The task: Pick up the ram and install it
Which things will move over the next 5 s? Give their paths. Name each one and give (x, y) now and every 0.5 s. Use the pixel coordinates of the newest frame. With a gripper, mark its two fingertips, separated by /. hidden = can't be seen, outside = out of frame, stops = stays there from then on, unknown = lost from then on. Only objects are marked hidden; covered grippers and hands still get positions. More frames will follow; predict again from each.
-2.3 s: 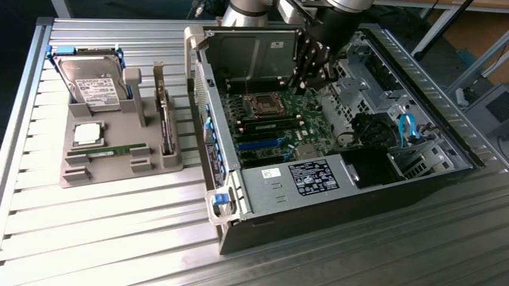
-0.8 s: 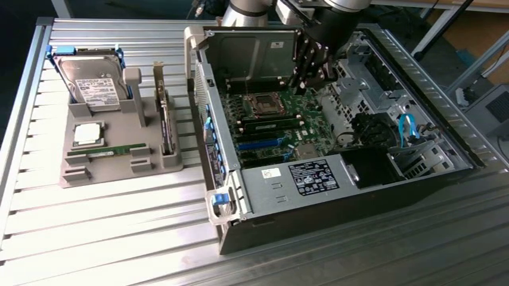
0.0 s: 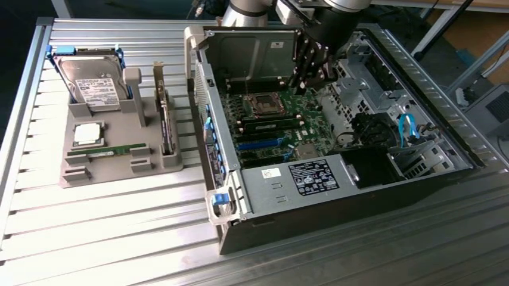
gripper: (283, 93)/(285, 100) (284, 96)/(284, 96) (284, 96)/(284, 96) (291, 96)/(291, 96) (301, 95)/(301, 95) (303, 95)/(303, 95) (302, 97)/(302, 97) (301, 100)/(301, 100) (300, 103)/(300, 103) (298, 106)/(298, 106) (297, 110)/(297, 110)

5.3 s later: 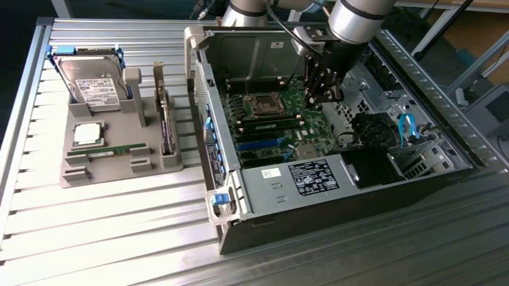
gripper: (296, 112)/(296, 112) (295, 114)/(295, 115) (294, 117)/(294, 117) (292, 120)/(292, 120) (292, 120)/(292, 120) stops

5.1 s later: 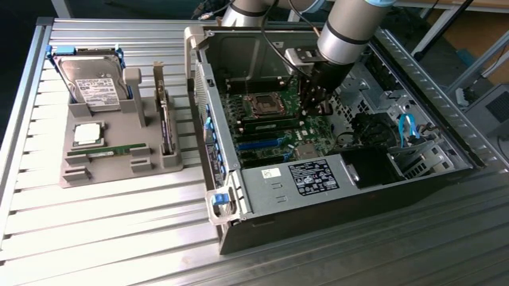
gripper: (290, 123)/(290, 123) (289, 123)/(289, 123) (289, 123)/(289, 124) (289, 124)/(289, 124) (289, 124)/(289, 124) (289, 124)/(289, 124) (290, 121)/(291, 121) (291, 120)/(291, 120) (291, 120)/(291, 120) (287, 121)/(287, 121) (279, 121)/(279, 121)

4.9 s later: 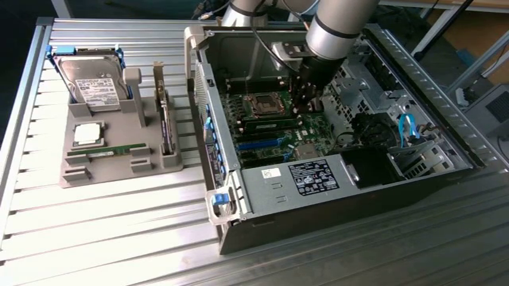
gripper: (280, 121)/(280, 121) (274, 122)/(274, 122) (265, 123)/(265, 123) (258, 124)/(258, 124) (253, 124)/(253, 124) (249, 125)/(249, 125) stops

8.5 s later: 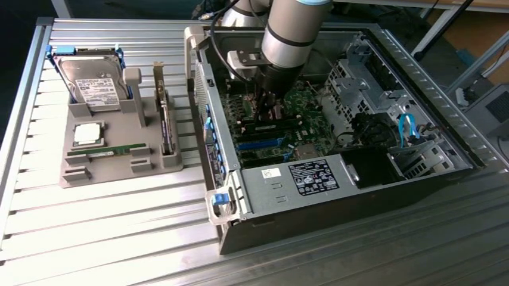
gripper: (247, 129)/(247, 129) (248, 126)/(248, 126) (249, 122)/(249, 122) (250, 118)/(250, 118) (251, 114)/(251, 114) (253, 108)/(253, 108) (254, 105)/(254, 105) (255, 101)/(255, 101) (256, 96)/(256, 96) (257, 95)/(257, 95) (265, 95)/(265, 95)

